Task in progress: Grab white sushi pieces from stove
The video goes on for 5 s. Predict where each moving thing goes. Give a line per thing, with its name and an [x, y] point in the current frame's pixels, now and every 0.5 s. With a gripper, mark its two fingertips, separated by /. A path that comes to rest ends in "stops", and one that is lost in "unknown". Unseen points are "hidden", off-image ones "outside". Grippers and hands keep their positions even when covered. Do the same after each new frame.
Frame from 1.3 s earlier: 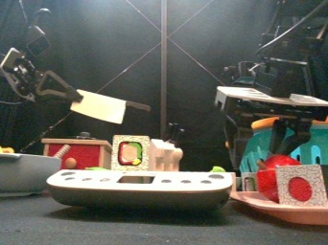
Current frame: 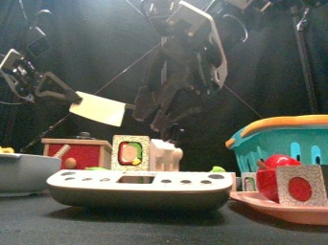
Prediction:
white sushi block: [131, 154] [131, 154] [130, 154] [129, 154] [127, 155] [125, 155] [128, 156] [130, 156] [134, 156] [144, 155] [147, 160]
right gripper: [138, 119]/[156, 130] [138, 132]/[155, 141] [135, 137]/[153, 146] [134, 139]/[151, 148] [132, 140]/[150, 149] [130, 142]/[148, 150] [133, 142]/[148, 150] [136, 143]/[148, 149] [139, 143]/[149, 148] [144, 139]/[152, 142] [143, 136]/[153, 141]

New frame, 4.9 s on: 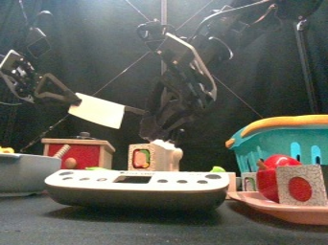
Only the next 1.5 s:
right gripper: [144, 138]/[152, 142] [138, 133]/[157, 141] [137, 150]/[163, 153] [143, 162]/[169, 161]

